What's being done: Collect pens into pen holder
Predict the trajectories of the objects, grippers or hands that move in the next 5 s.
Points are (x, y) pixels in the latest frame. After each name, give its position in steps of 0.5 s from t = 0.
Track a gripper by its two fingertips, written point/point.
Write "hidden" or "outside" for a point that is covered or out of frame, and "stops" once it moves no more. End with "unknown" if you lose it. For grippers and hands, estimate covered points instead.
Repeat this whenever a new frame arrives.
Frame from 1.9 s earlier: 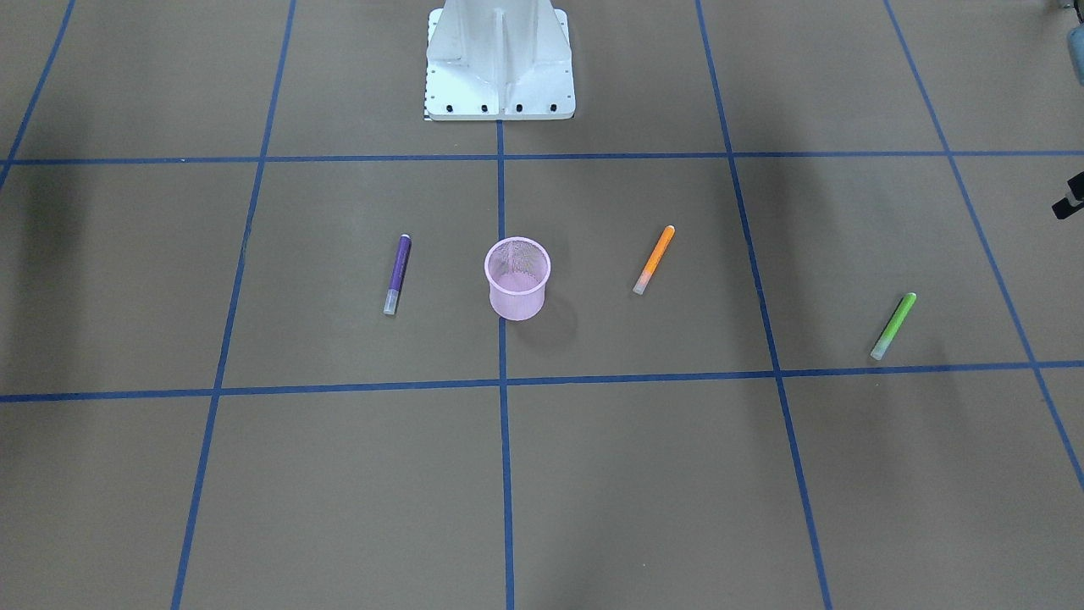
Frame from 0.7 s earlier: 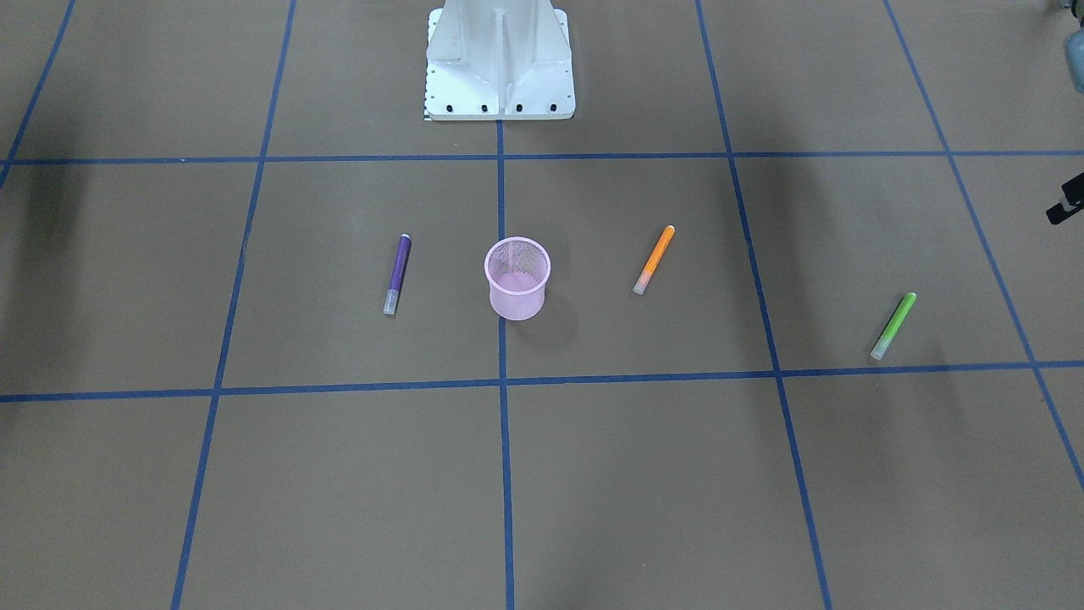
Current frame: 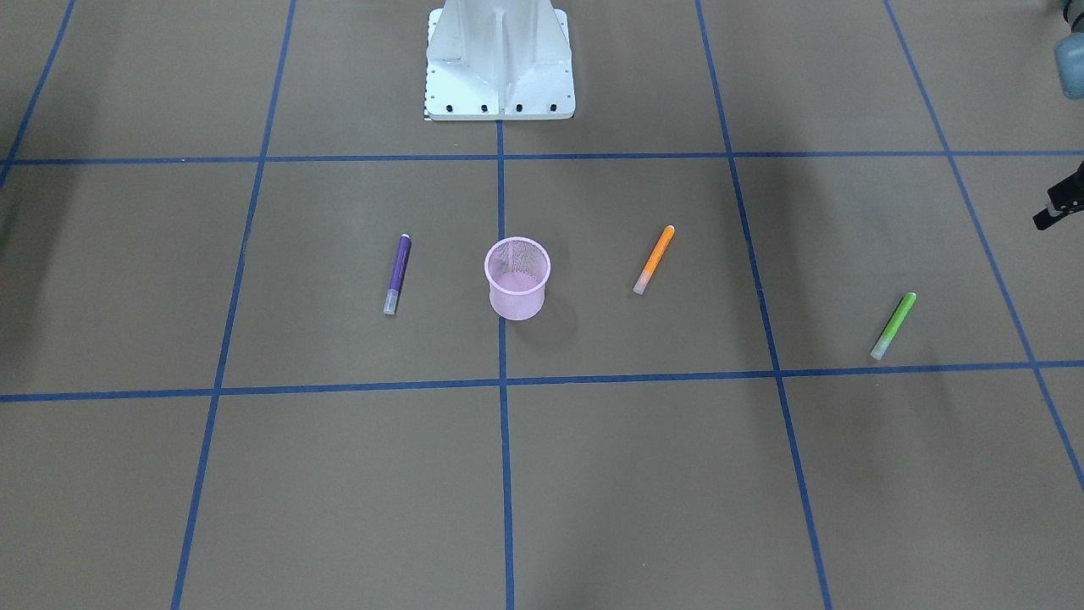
yellow pen: hidden hidden hidden hidden hidden hidden hidden hidden hidden (430, 287) (476, 272)
robot's left gripper: outside/(1038, 226) outside/(1037, 227) outside/(1037, 226) outside/(1038, 226) outside/(1038, 225) outside/(1037, 225) outside/(1035, 218) outside/(1028, 219) (1062, 250)/(998, 229) (1045, 259)/(981, 236) (1043, 262)/(980, 237)
robot's right gripper: outside outside outside outside outside outside outside (51, 341)/(37, 342) (293, 323)/(281, 323) (432, 300)/(421, 299) (482, 279)/(470, 279)

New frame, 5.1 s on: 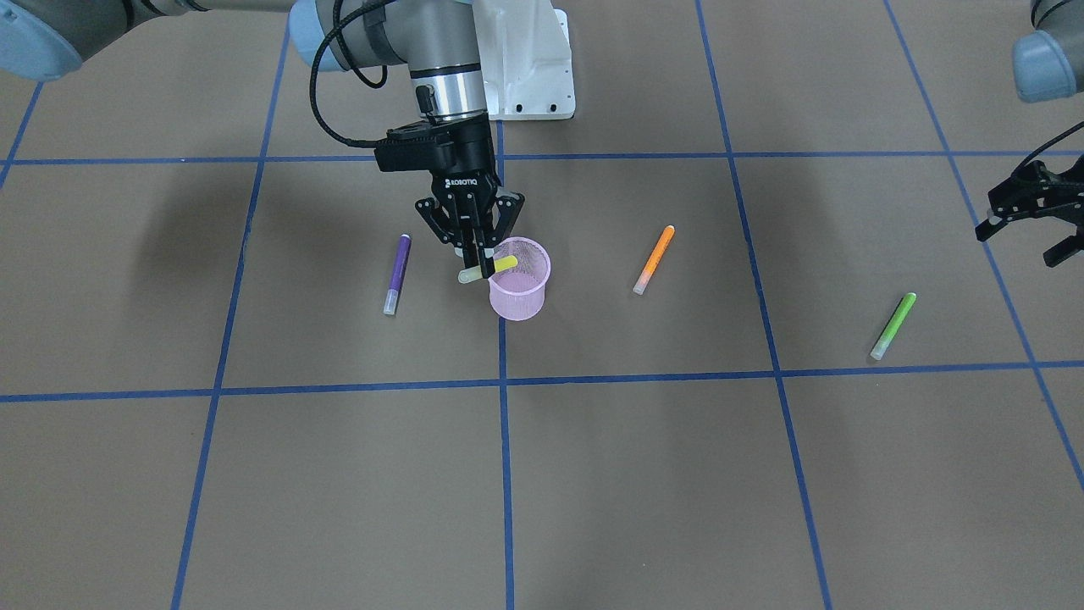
yellow pen: (488, 268) (510, 266) (525, 264) stops
green pen: (893, 325) (893, 325) (893, 325) (893, 325) (893, 325) (895, 327) (846, 311) (762, 283) (674, 266) (579, 271) (515, 275)
robot's left gripper: (1043, 262)/(979, 238) (1018, 276)/(953, 255) (952, 297)/(891, 277) (904, 324)/(857, 298) (909, 345)/(869, 319) (908, 348)/(873, 327) (890, 342)/(881, 336) (838, 325)/(828, 319) (639, 262)/(628, 255) (527, 265)/(518, 258) (509, 282)/(500, 275)
robot's right gripper: (486, 277)/(474, 277) (496, 276)/(469, 274) (485, 237)/(425, 238) (363, 265)/(303, 259) (299, 270)/(237, 265) (295, 270)/(232, 265) (296, 269)/(234, 265) (274, 274)/(212, 269) (254, 278)/(193, 270) stops

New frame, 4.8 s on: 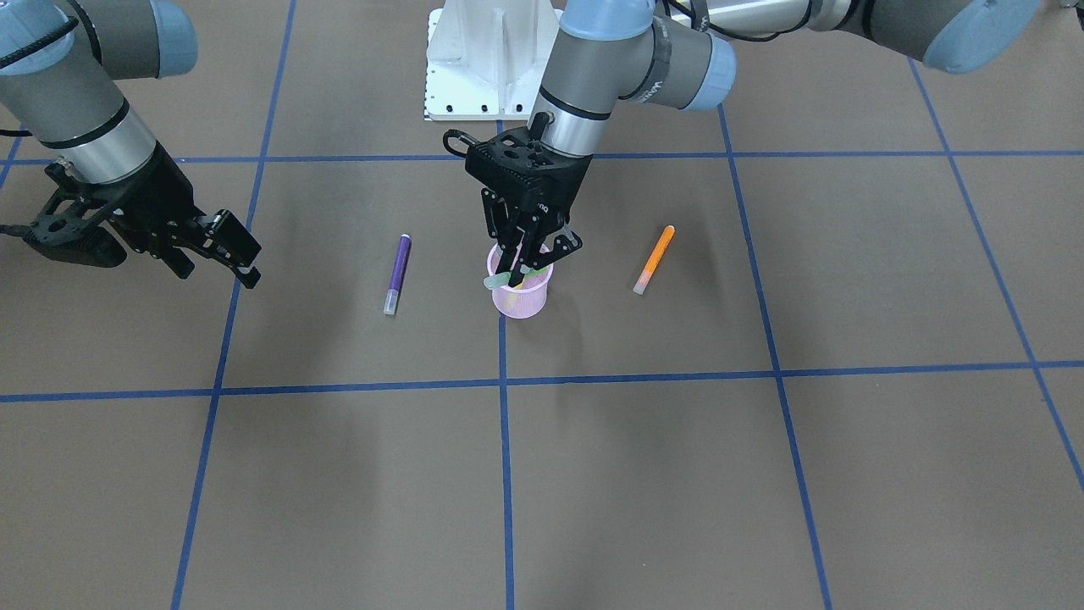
robot's left gripper: (513, 283)/(504, 276) (503, 276)/(494, 269) (507, 280)/(493, 269) (521, 288)/(483, 259) (593, 302)/(548, 278) (657, 291)/(610, 269) (681, 292)/(634, 273) (684, 293)/(635, 274) stops
robot's right gripper: (254, 283)/(193, 274) (254, 283)/(193, 275) (254, 284)/(194, 275) (268, 285)/(208, 275) (337, 268)/(279, 260) (404, 273)/(350, 265) (413, 284)/(367, 277) stops

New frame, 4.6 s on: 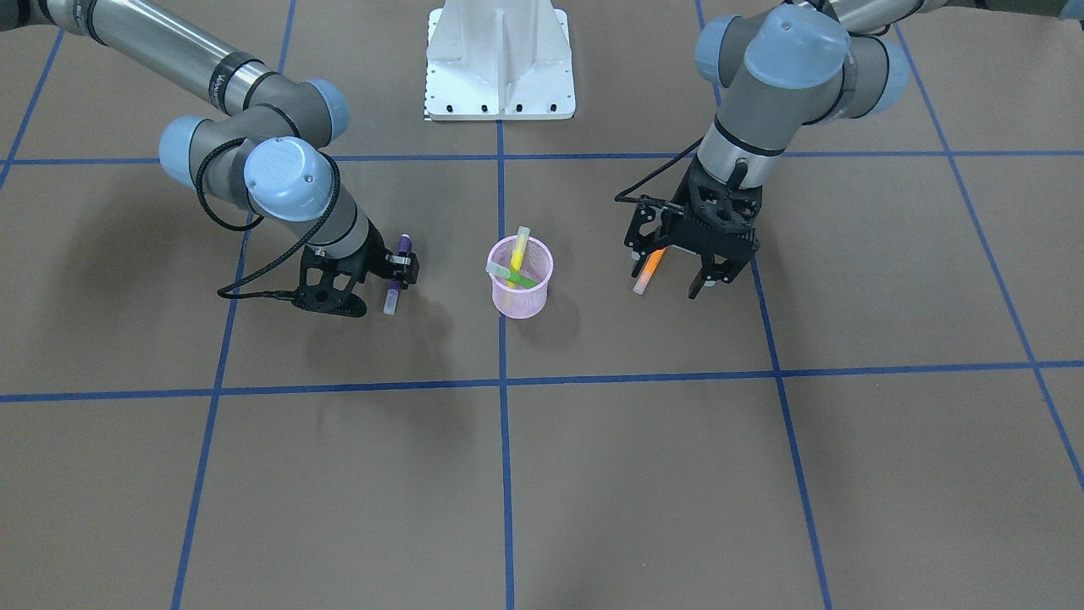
purple pen: (398, 274) (397, 274) (397, 273) (396, 273) (423, 262) (452, 254) (473, 266) (492, 268) (503, 265) (514, 263) (530, 266)
robot's right gripper: (405, 283)/(366, 278) (408, 282)/(370, 276) (407, 281)/(375, 277) (400, 280)/(390, 279) (422, 267)/(412, 265) (456, 259)/(446, 258) (477, 271)/(466, 270) (498, 272)/(486, 272) (512, 265)/(500, 265) (514, 269)/(502, 269) (517, 275)/(492, 275)

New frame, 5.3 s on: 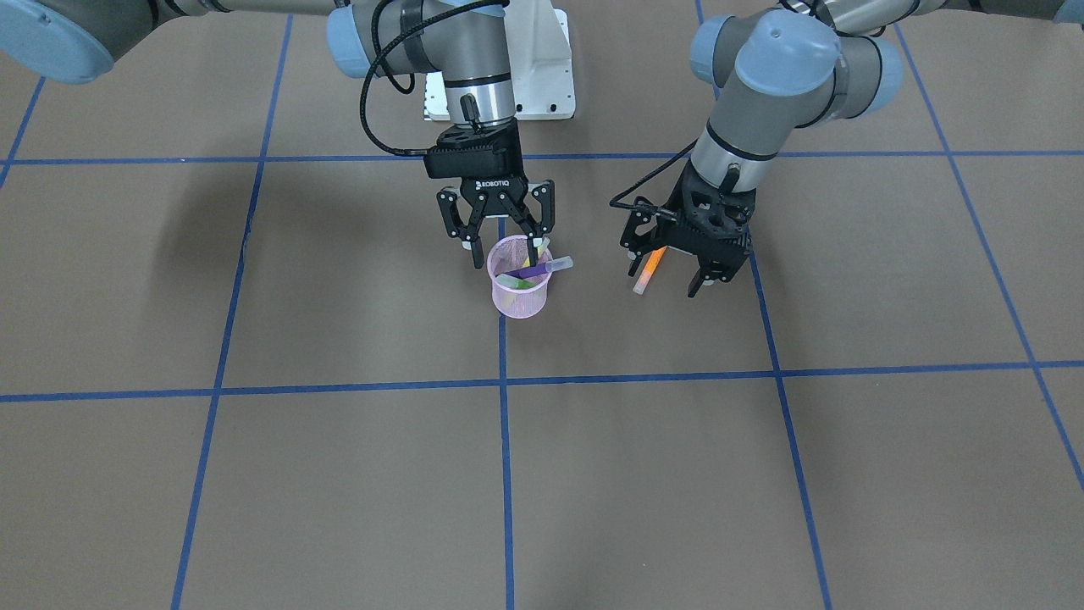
orange pen: (654, 259) (654, 259) (654, 259) (654, 259) hidden hidden hidden hidden hidden hidden (605, 234)
robot's left gripper: (688, 293)/(633, 273) (686, 283)/(633, 267) (668, 277)/(623, 261) (672, 277)/(634, 257) (660, 283)/(628, 265) (660, 284)/(631, 268) (661, 283)/(634, 269) (661, 282)/(638, 269) (655, 275)/(646, 271) (647, 260)/(637, 256) (602, 247)/(591, 242)
robot's right gripper: (531, 265)/(482, 267) (512, 248)/(446, 254) (442, 268)/(376, 271) (383, 282)/(316, 285) (373, 286)/(306, 289) (372, 287)/(305, 290) (373, 287)/(306, 290) (375, 286)/(308, 289) (376, 286)/(309, 289) (368, 291)/(300, 293) (364, 293)/(295, 295)

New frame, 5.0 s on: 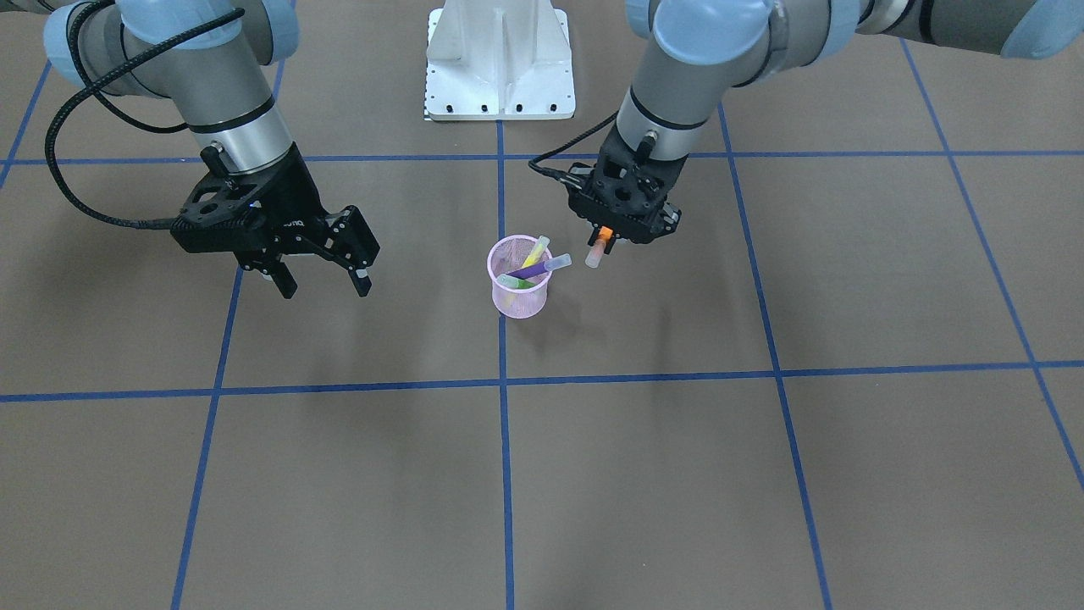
orange pen: (606, 234) (576, 246) (546, 259) (515, 271) (510, 271) (508, 268) (514, 269) stops
robot's left gripper: (607, 248)/(596, 243) (516, 255)/(504, 249) (495, 285)/(484, 279) (508, 291)/(498, 285) (510, 289)/(499, 284) (506, 283)/(495, 278) (525, 279)/(514, 274) (543, 280)/(501, 261) (599, 275)/(537, 246) (824, 271)/(760, 243) (1038, 232)/(968, 213)
robot's right gripper: (364, 292)/(296, 295) (355, 296)/(287, 298) (354, 297)/(285, 299) (353, 299)/(284, 300) (352, 299)/(284, 300) (351, 300)/(283, 301) (351, 301)/(283, 301) (352, 300)/(284, 301) (325, 301)/(256, 302) (156, 304)/(82, 308) outside

